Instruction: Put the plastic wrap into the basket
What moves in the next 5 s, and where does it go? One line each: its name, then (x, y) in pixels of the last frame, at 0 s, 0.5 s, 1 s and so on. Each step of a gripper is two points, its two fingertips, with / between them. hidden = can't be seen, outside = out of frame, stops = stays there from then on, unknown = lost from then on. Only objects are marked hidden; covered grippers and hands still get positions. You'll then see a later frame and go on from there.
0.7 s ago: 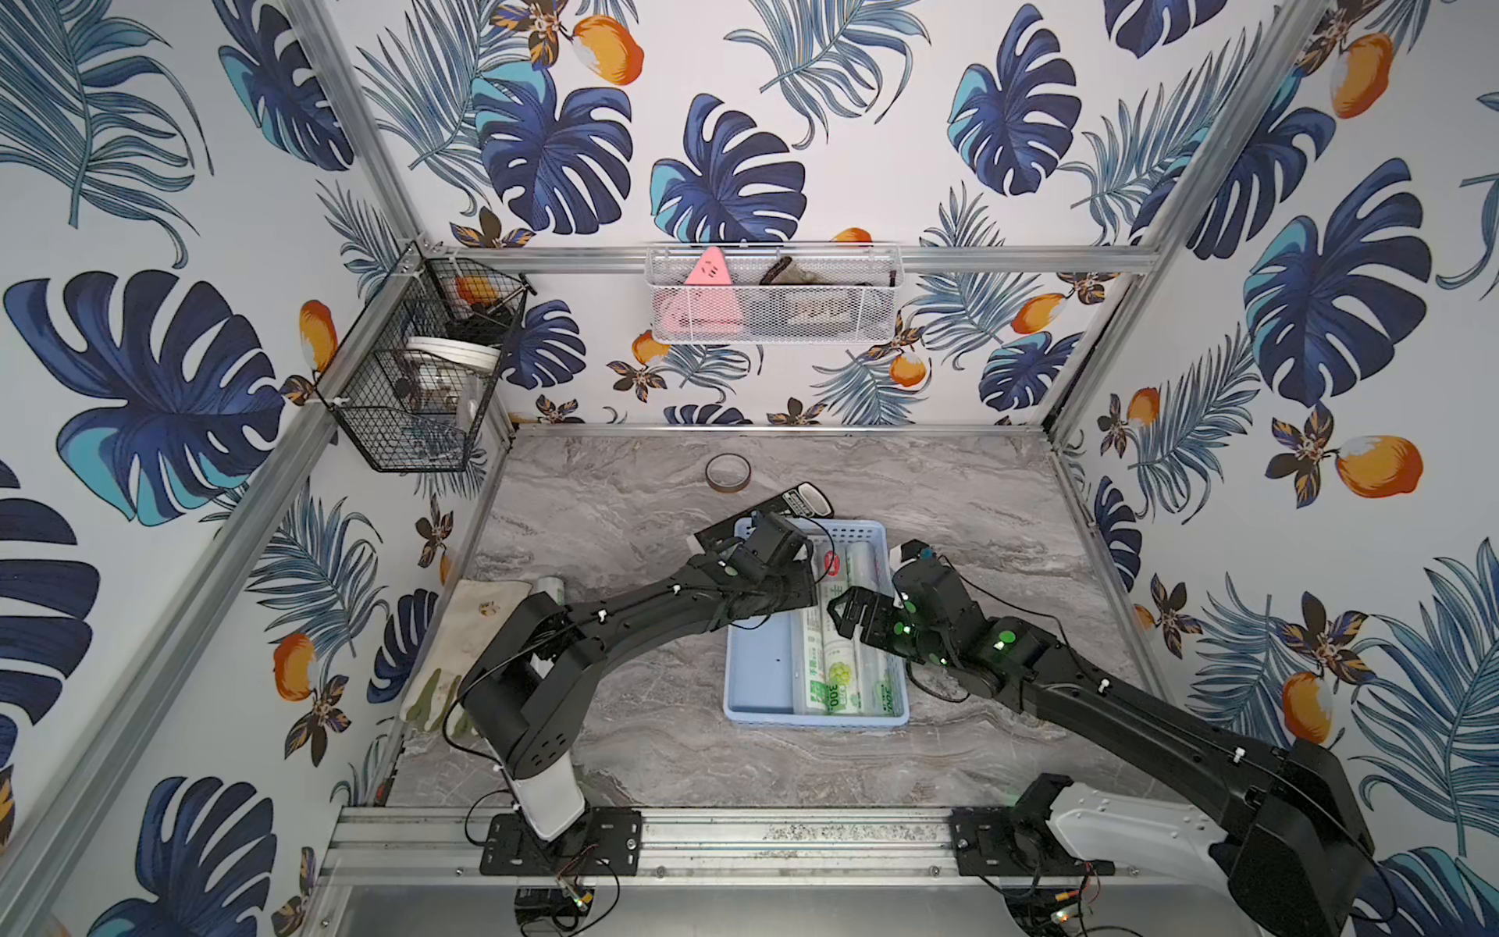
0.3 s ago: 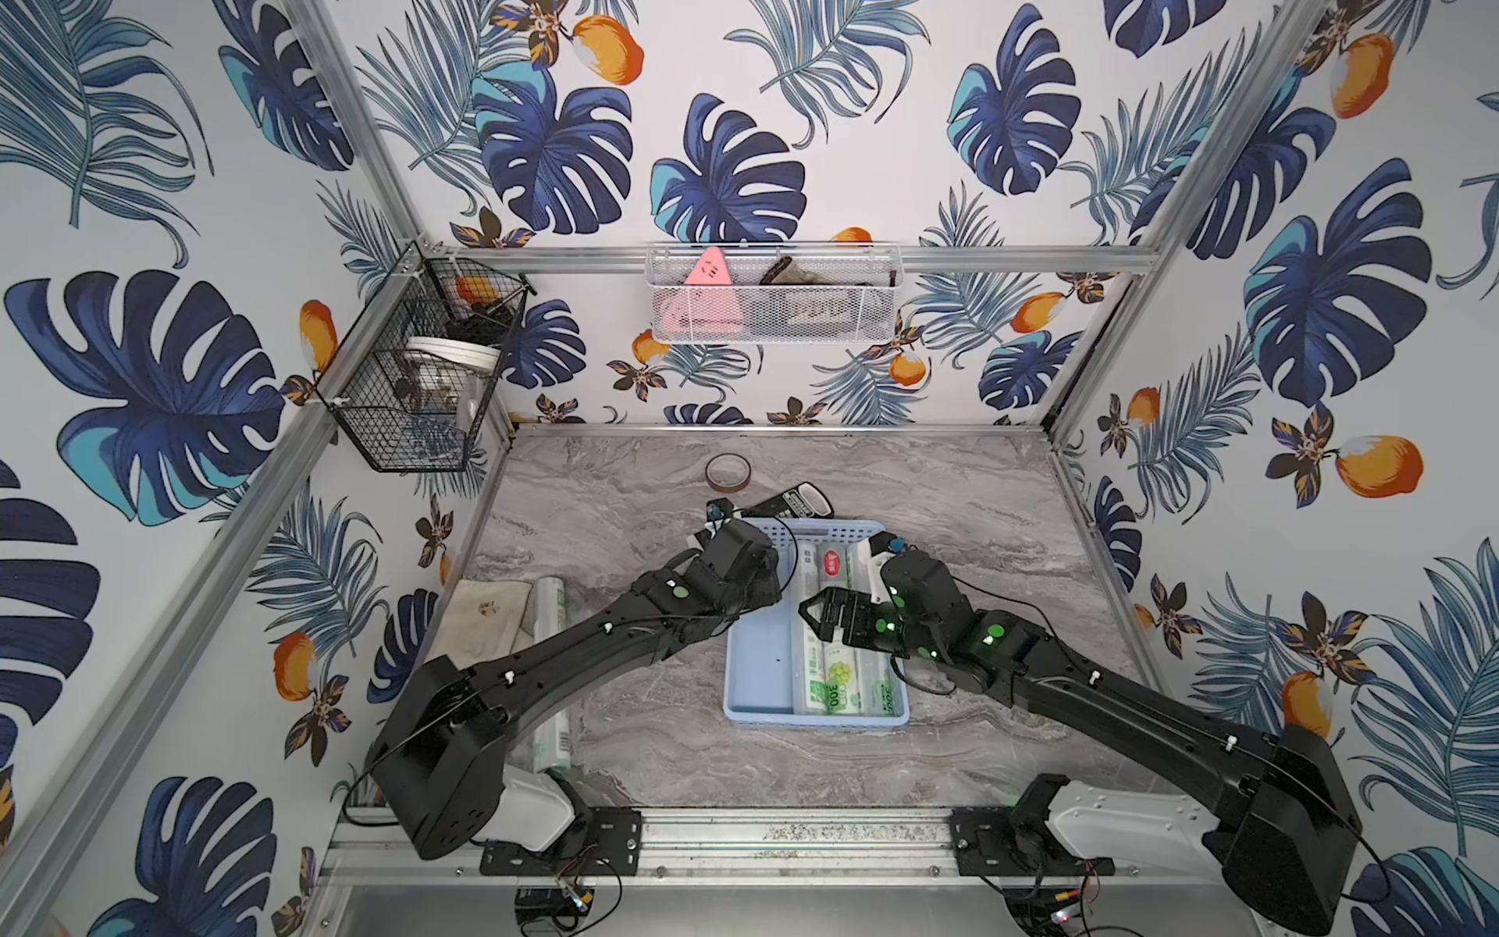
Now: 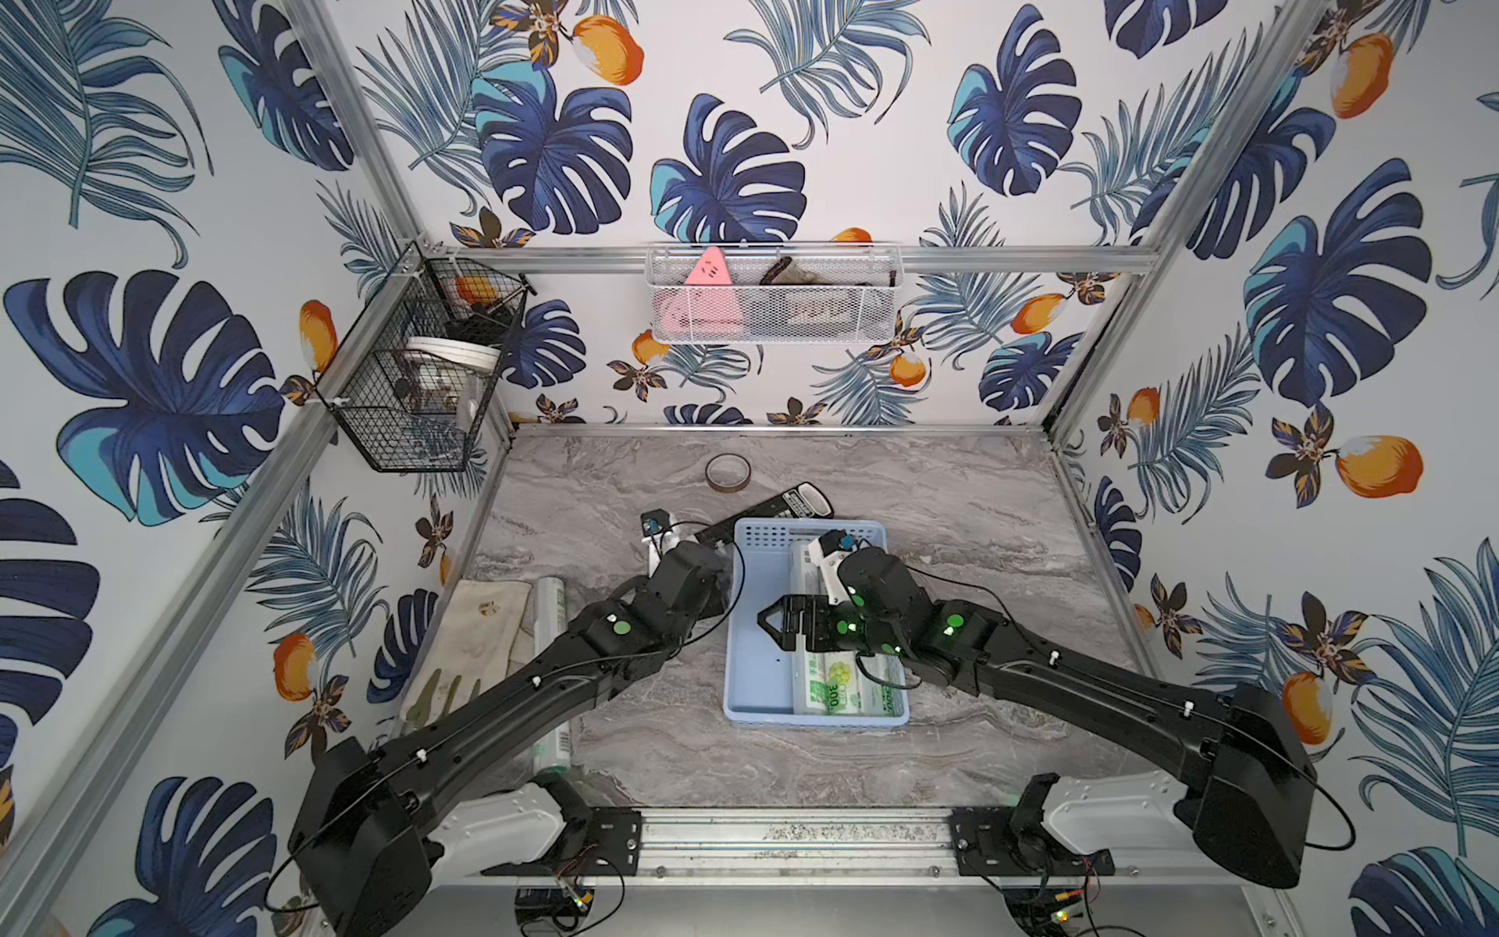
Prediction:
plastic wrap roll: (550, 672) (550, 672) (550, 672) (550, 672) (553, 672) (563, 670) (579, 662) (590, 654) (605, 636) (638, 615) (708, 602)
robot's left gripper: (675, 578)/(713, 568) (544, 611)/(583, 580) (514, 649)/(546, 606) (517, 662)/(557, 612) (531, 667)/(575, 621) (539, 672)/(582, 633) (565, 663)/(603, 634) (575, 659)/(603, 639) (588, 634)/(615, 614) (623, 600)/(651, 583) (698, 579)/(727, 569)
robot's right gripper: (758, 619)/(808, 619) (691, 635)/(742, 625) (652, 648)/(702, 635) (649, 652)/(700, 640) (658, 658)/(708, 647) (661, 658)/(711, 647) (662, 653)/(713, 641) (666, 651)/(716, 639) (673, 646)/(725, 634) (690, 639)/(743, 628) (737, 613)/(792, 609)

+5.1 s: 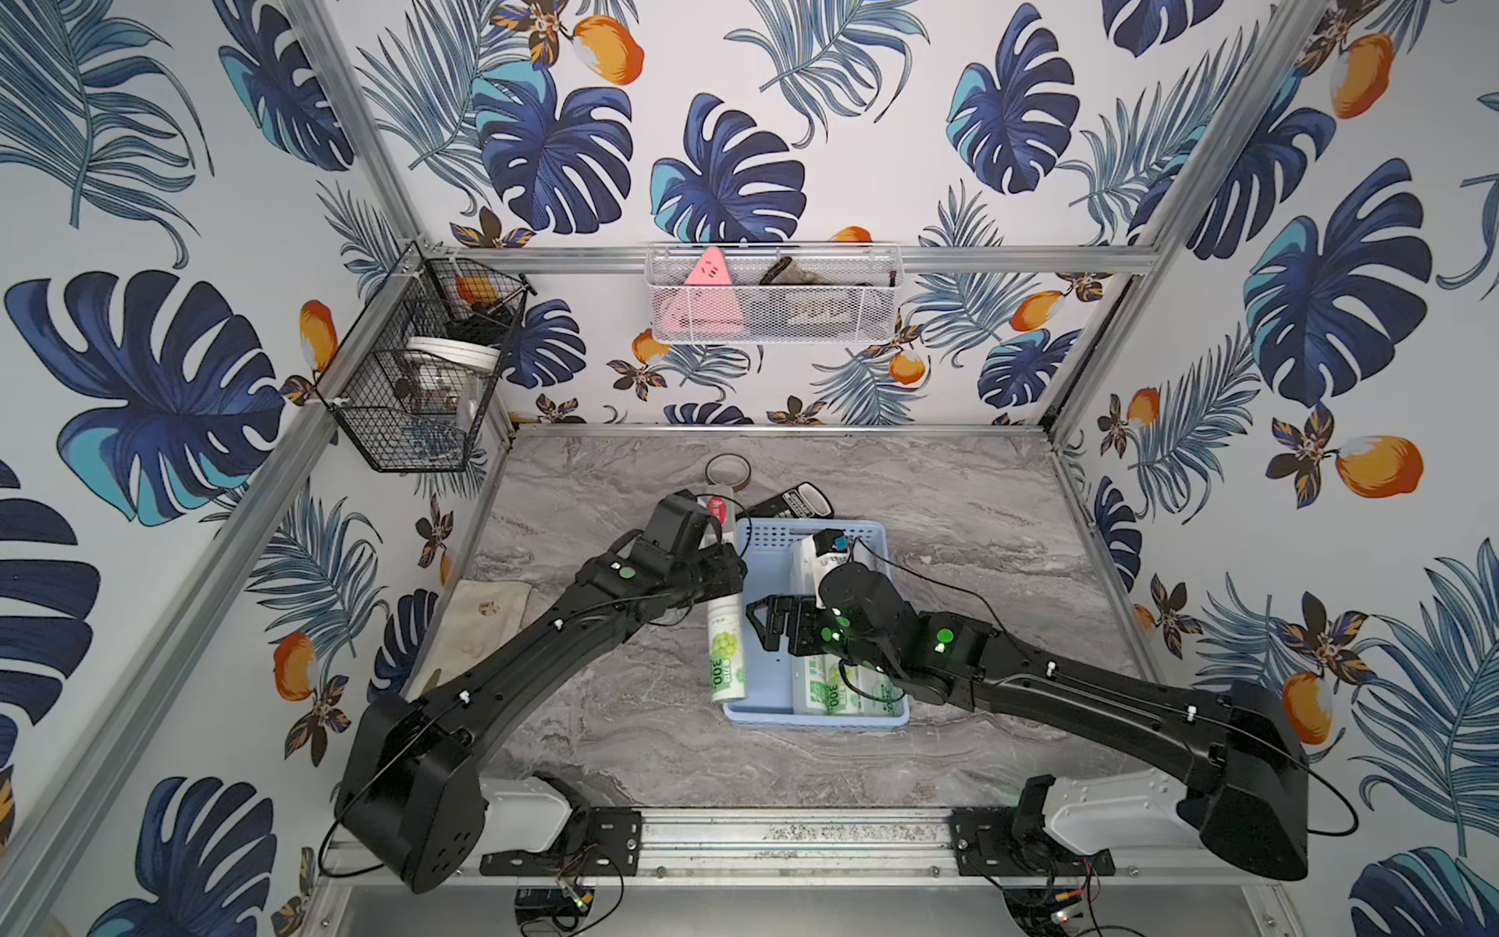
plastic wrap roll: (724, 600) (768, 600) (771, 606) (769, 615) (770, 622) stops
robot's left gripper: (717, 576)/(748, 568) (766, 578)/(797, 576) (766, 584)/(797, 583) (759, 595)/(789, 593) (757, 606)/(787, 601) (759, 609)/(789, 605) (757, 606)/(791, 602) (724, 577)/(765, 572) (591, 564)/(655, 552) (577, 583)/(636, 581) (576, 563)/(633, 559)
robot's right gripper: (749, 609)/(804, 608) (801, 594)/(852, 607) (808, 598)/(859, 614) (804, 608)/(856, 624) (803, 609)/(855, 624) (804, 612)/(856, 627) (808, 608)/(860, 623) (914, 547)/(981, 561) (977, 570)/(1042, 585) (954, 569)/(1013, 580) (955, 551)/(1012, 562)

